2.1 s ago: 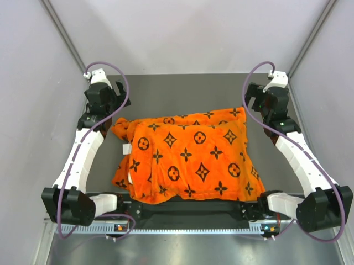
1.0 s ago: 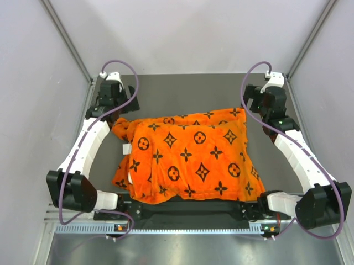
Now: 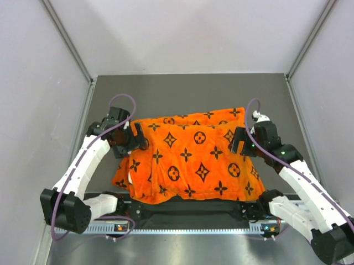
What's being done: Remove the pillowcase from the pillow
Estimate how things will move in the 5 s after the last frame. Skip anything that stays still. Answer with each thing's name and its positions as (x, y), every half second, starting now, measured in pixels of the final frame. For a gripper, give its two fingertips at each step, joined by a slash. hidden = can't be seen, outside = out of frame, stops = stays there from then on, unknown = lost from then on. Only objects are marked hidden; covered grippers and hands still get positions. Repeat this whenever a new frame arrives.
orange patterned pillowcase: (189, 158) (188, 156) (187, 154) (193, 140) (199, 125) (204, 113) stops
white pillow: (186, 161) (186, 159) (187, 157) (194, 141) (202, 124) (207, 112) (205, 114) stops
robot's left gripper: (129, 156)/(147, 148) (135, 163)/(152, 156) (151, 155)/(151, 155) (163, 131)/(164, 131) (179, 101)/(179, 101) (175, 106)/(175, 106) (162, 111)/(166, 109) (142, 117)/(152, 114) (137, 121)/(151, 115) (143, 124)/(154, 118) (144, 125)/(155, 119)
robot's right gripper: (230, 146)/(249, 149) (225, 158)/(243, 160) (229, 153)/(230, 153) (236, 134)/(237, 134) (251, 112)/(251, 113) (250, 111)/(252, 112) (251, 108)/(253, 108) (252, 106)/(256, 107) (231, 105)/(243, 105) (192, 103)/(204, 101) (177, 106)/(189, 103)

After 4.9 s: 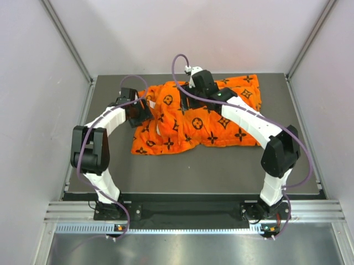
robot's left gripper: (143, 125)/(154, 119) (148, 126)/(157, 121) (154, 124)/(154, 124) (148, 119)/(148, 119) (144, 118)/(144, 118) (133, 119)/(133, 119) (132, 120)/(132, 120) (119, 129)/(128, 122) (135, 120)/(148, 115) (154, 121)/(165, 115) (167, 123)/(170, 121)
robot's right gripper: (181, 106)/(193, 102) (164, 118)/(176, 113) (158, 122)/(170, 116) (159, 125)/(170, 120) (169, 122)/(169, 122) (190, 116)/(191, 116) (204, 117)/(204, 117) (207, 122)/(208, 122) (207, 124)/(207, 123) stops

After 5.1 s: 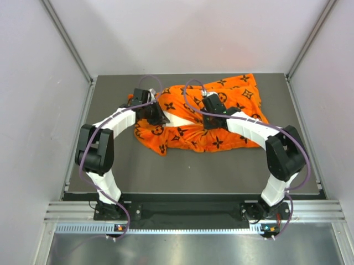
orange patterned pillowcase: (204, 116) (205, 116) (206, 115) (206, 115) (207, 114) (207, 114) (206, 114) (205, 117) (203, 122) stops
white pillow: (206, 115) (207, 114) (208, 113) (208, 112) (209, 110) (208, 108) (203, 109) (201, 113) (198, 119) (197, 121) (198, 122)
robot's left gripper: (168, 122)/(169, 122) (172, 116)/(172, 116) (174, 114)/(174, 114) (174, 114)/(174, 114) (175, 104)/(175, 104) (170, 103)/(170, 103) (164, 109)/(164, 109) (161, 123)/(161, 123) (160, 132)/(160, 132) (161, 134)/(161, 134) (163, 137)/(163, 137)
robot's right gripper: (206, 126)/(207, 126) (197, 128)/(210, 124) (166, 129)/(179, 120) (169, 134)/(171, 133) (173, 140)/(173, 140) (192, 141)/(192, 141) (205, 136)/(205, 136) (192, 115)/(206, 109) (168, 105)/(182, 99) (150, 104)/(163, 96) (150, 113)/(160, 107)

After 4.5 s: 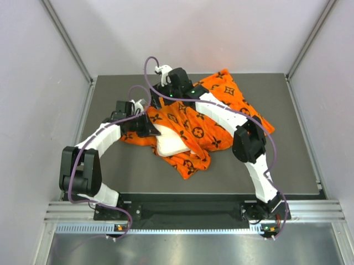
orange patterned pillowcase: (202, 123) (203, 124) (204, 126) (206, 127) (206, 128) (207, 123) (207, 122) (207, 120) (208, 120) (210, 118) (211, 119)
white pillow: (197, 121) (198, 122) (198, 124) (200, 126) (203, 122) (209, 114) (209, 113) (209, 111) (208, 111) (201, 113) (198, 117)
robot's left gripper: (160, 134)/(160, 134) (163, 137)/(163, 137) (165, 141)/(165, 141) (166, 147)/(166, 147) (169, 138)/(169, 138) (175, 119)/(175, 119) (172, 114)/(172, 114) (172, 113)/(172, 113) (169, 116)/(169, 116) (159, 114)/(159, 114) (157, 125)/(157, 125)
robot's right gripper: (151, 105)/(164, 97) (150, 113)/(160, 106) (159, 100)/(159, 100) (173, 95)/(173, 95) (177, 104)/(186, 101) (185, 89)/(203, 82) (198, 118)/(216, 112) (195, 125)/(210, 120) (205, 124)/(205, 124) (224, 122)/(224, 122) (220, 125)/(232, 123)

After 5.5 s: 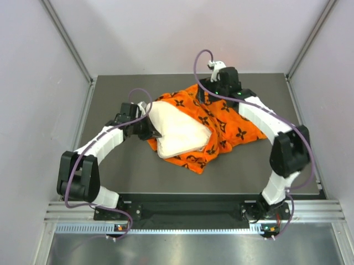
orange patterned pillowcase: (212, 121) (213, 123) (214, 123) (216, 125) (219, 127) (219, 128) (217, 128) (216, 127) (216, 127) (214, 125) (211, 123)
white pillow: (199, 123) (200, 125) (200, 127) (198, 128) (193, 128) (193, 128) (193, 126) (194, 125) (194, 125) (191, 123) (185, 120)
robot's left gripper: (161, 136)/(161, 136) (165, 139)/(165, 139) (164, 141)/(164, 141) (160, 139)/(160, 139) (153, 137)/(153, 137) (155, 135)/(155, 135) (154, 129)/(154, 129) (154, 129)/(154, 129) (153, 129)/(153, 129) (150, 127)/(150, 127) (141, 124)/(141, 124)
robot's right gripper: (197, 97)/(213, 92) (178, 99)/(192, 95) (190, 101)/(191, 101) (202, 99)/(203, 99) (215, 99)/(216, 99) (216, 98)/(232, 95) (211, 133)/(228, 128) (212, 148)/(228, 144) (222, 145)/(223, 145) (237, 136)/(238, 136) (245, 134)/(245, 134)

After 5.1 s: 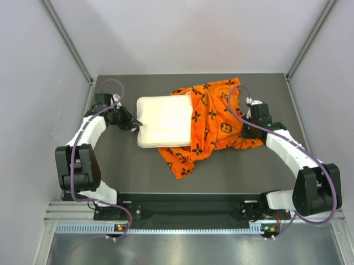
orange patterned pillowcase: (210, 122) (209, 123) (209, 123) (207, 124) (205, 126) stops
white pillow: (183, 120) (181, 121) (180, 122) (177, 124) (170, 125) (166, 127) stops
robot's left gripper: (141, 124)/(141, 124) (139, 129)/(139, 129) (139, 132)/(139, 132) (139, 133)/(139, 133) (127, 134)/(127, 134) (124, 135)/(124, 135) (125, 137)/(125, 137) stops
robot's right gripper: (244, 134)/(245, 134) (237, 124)/(255, 123) (226, 115)/(241, 114) (230, 115)/(230, 115) (250, 113)/(250, 113) (250, 116)/(252, 117) (219, 105)/(234, 103) (204, 120)/(217, 117) (213, 117)/(213, 116) (233, 114)/(233, 114) (233, 115)/(236, 115)

